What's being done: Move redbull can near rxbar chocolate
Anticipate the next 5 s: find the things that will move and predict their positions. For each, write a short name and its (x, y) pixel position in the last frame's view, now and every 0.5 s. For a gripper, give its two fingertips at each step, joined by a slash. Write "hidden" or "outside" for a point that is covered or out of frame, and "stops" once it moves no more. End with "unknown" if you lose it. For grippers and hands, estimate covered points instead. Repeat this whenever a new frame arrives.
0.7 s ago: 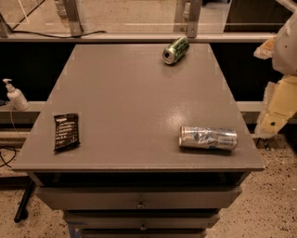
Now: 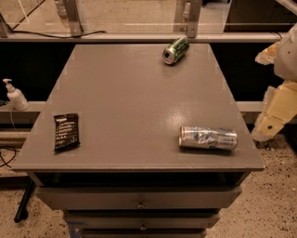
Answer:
silver redbull can: (208, 138) (208, 138) (208, 138) (207, 137) (204, 135) (202, 133) (195, 124) (185, 112) (173, 104) (150, 101) (129, 109)
robot gripper: (258, 138)/(257, 60) (239, 152)/(240, 78) (220, 166)/(224, 97) (205, 172)/(211, 111) (200, 160)/(205, 116) (195, 148)/(199, 120) (187, 136)/(191, 114) (177, 124)/(182, 102) (165, 116)/(170, 95) (143, 114)/(148, 93) (123, 121)/(127, 100)

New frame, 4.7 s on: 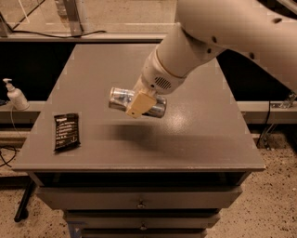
silver redbull can: (138, 103) (124, 112) (111, 120) (102, 126) (105, 126) (106, 124) (103, 122) stops
robot gripper: (131, 115)/(135, 94) (119, 124)/(123, 103) (107, 133)/(110, 112) (99, 139)/(102, 119) (102, 139)/(104, 118) (103, 136)/(105, 116) (99, 136)/(102, 114) (93, 151)/(96, 101) (90, 159)/(92, 97) (105, 147)/(109, 87) (140, 129)/(147, 69)

